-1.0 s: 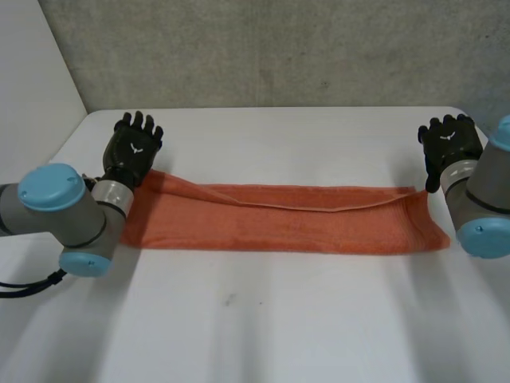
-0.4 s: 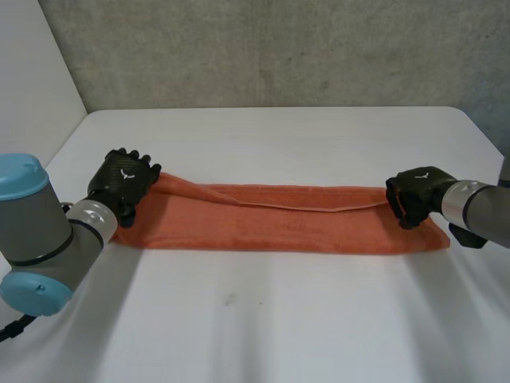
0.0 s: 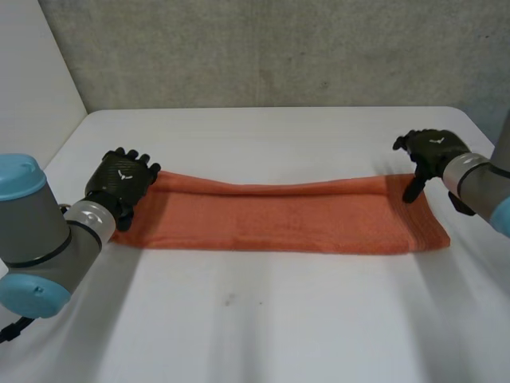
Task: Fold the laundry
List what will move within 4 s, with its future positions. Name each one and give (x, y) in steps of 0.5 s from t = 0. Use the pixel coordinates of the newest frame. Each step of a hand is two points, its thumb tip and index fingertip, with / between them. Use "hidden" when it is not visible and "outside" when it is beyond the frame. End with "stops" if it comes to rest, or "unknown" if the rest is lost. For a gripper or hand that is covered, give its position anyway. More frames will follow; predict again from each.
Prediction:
orange towel: (279, 216) (277, 215) (277, 215) (277, 215) (277, 215) (349, 226) (328, 226) (306, 227) (284, 227)
left robot hand: (123, 227)/(156, 167) (124, 235)/(158, 174) (128, 243)/(160, 178) (128, 246)/(160, 182) (129, 247)/(161, 184) (129, 247)/(161, 184) (154, 248)/(181, 182) (180, 248)/(200, 180) (205, 248)/(220, 178)
right robot hand: (408, 199)/(396, 147) (434, 259)/(416, 211) (445, 239)/(443, 223) (433, 258)/(422, 231) (436, 243)/(433, 230) outside outside outside (359, 243)/(355, 224)

